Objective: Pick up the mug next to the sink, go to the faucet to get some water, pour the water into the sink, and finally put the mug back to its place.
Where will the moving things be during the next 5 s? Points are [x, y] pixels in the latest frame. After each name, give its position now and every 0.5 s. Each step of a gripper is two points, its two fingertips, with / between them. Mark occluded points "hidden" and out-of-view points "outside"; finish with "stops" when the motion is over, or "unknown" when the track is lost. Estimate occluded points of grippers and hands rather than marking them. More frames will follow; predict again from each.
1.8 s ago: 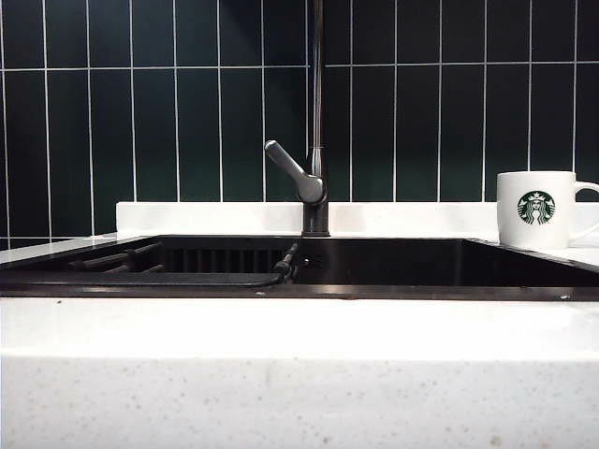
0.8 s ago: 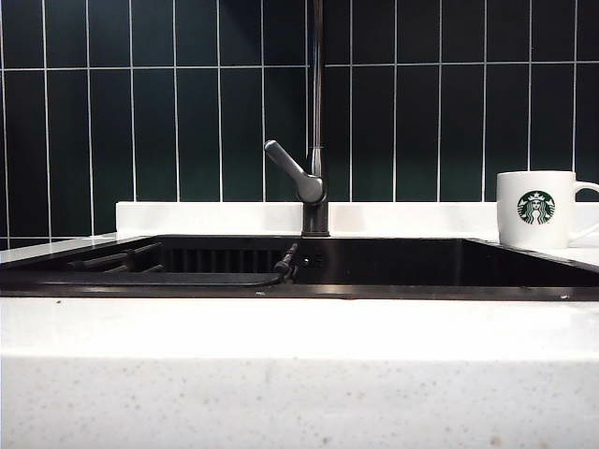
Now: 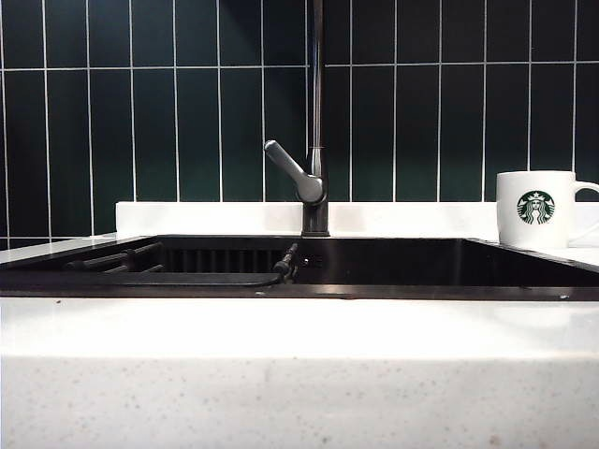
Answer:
robot's left gripper: outside [21, 36]/[25, 35] [65, 103]/[73, 101] [97, 138]/[114, 135] [124, 138]/[140, 135] [126, 137]/[142, 134] [126, 137]/[142, 134] [126, 138]/[142, 135] [134, 138]/[150, 135] [144, 152]/[163, 148] [150, 165]/[169, 162]
robot's right gripper: outside outside outside outside outside outside [595, 177]/outside [591, 191]/outside [592, 198]/outside stops

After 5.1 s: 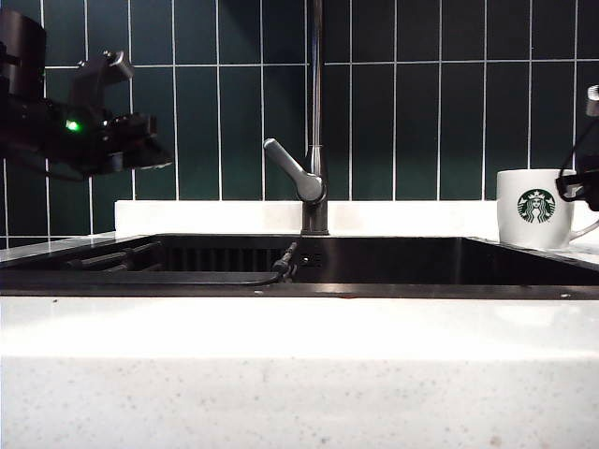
white Starbucks mug: [540, 210] [540, 210] [540, 210] [544, 209] [547, 208] [547, 208] [546, 196] [538, 148] [473, 109] [386, 72] [355, 56]
robot's left gripper: [152, 162]/[171, 158] [154, 162]/[173, 159] [154, 163]/[173, 160] [154, 163]/[173, 160] [160, 163]/[178, 160] [163, 163]/[181, 160] [163, 163]/[181, 160] [172, 159]/[189, 154] [198, 135]/[212, 129] [235, 144]/[245, 138] [275, 141]/[284, 136]
robot's right gripper: [588, 198]/outside [582, 200]/outside [597, 210]/outside outside outside [593, 204]/outside outside [590, 151]/[594, 151] [519, 114]/[522, 115] [423, 93]/[426, 94] [387, 99]/[390, 100]

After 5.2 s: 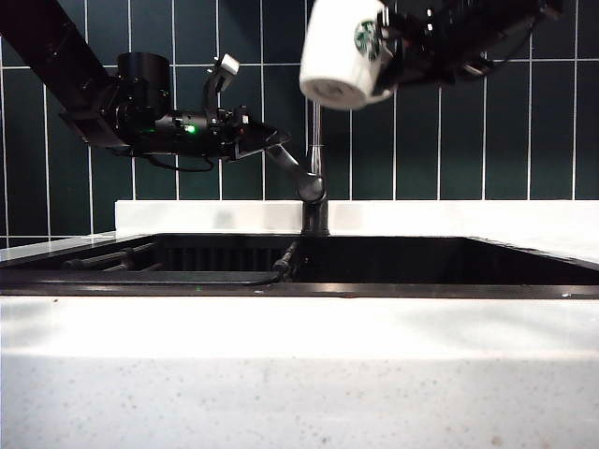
white Starbucks mug: [346, 51] [325, 53] [317, 67] [317, 71] [318, 75] [322, 83] [344, 105] [387, 152] [418, 178] [431, 184] [437, 185]
robot's left gripper: [280, 139]/[288, 134] [283, 140]/[289, 132] [287, 142]/[291, 133] [283, 145]/[290, 139] [283, 160]/[291, 155] [275, 158]/[287, 155] [261, 107]/[270, 100] [238, 69]/[240, 67] [212, 61]/[215, 58] [172, 82]/[175, 80] [107, 70]/[111, 67]
robot's right gripper: [381, 84]/[384, 85] [354, 93]/[356, 94] [351, 91]/[354, 92] [352, 95]/[354, 96] [352, 97]/[354, 97] [353, 99]/[356, 99] [383, 110]/[385, 109] [414, 135]/[416, 133] [427, 144]/[428, 142] [431, 148]/[432, 146] [423, 147]/[423, 144]

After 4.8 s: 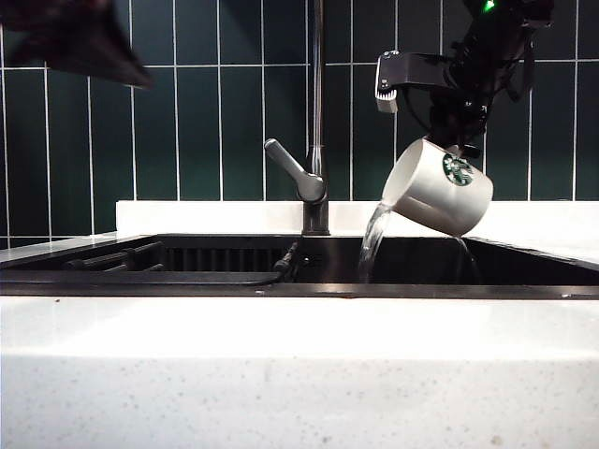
white Starbucks mug: [437, 187] [437, 183] [429, 175] [420, 166] [404, 160] [379, 156] [493, 155] [555, 186] [568, 193] [571, 199] [577, 206]
robot's left gripper: [145, 83]/[148, 81] [63, 42]/[66, 39] [31, 57]/[35, 53] [28, 65]/[32, 62] [25, 67]/[29, 64] [24, 67]/[28, 64] [13, 78]/[18, 74] [8, 79]/[12, 75] [3, 89]/[8, 85] stops
robot's right gripper: [432, 149]/[432, 147] [418, 145]/[417, 142] [408, 143]/[407, 140] [389, 122]/[388, 119] [397, 121]/[396, 119] [414, 132]/[416, 130] [536, 147]/[539, 146] outside outside outside outside

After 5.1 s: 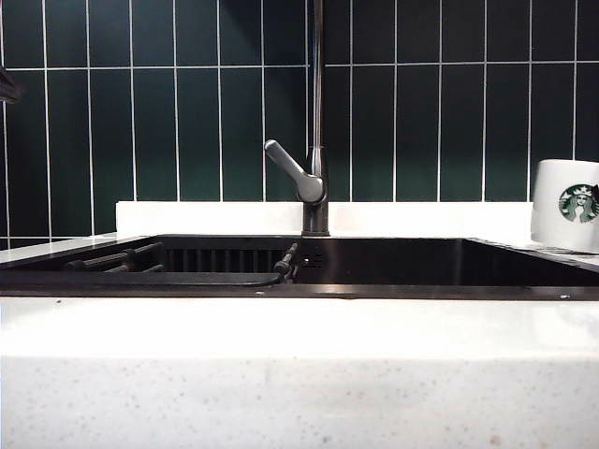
robot's left gripper: [3, 90]/[7, 87] [3, 90]/[7, 86] outside outside outside outside outside outside outside outside outside

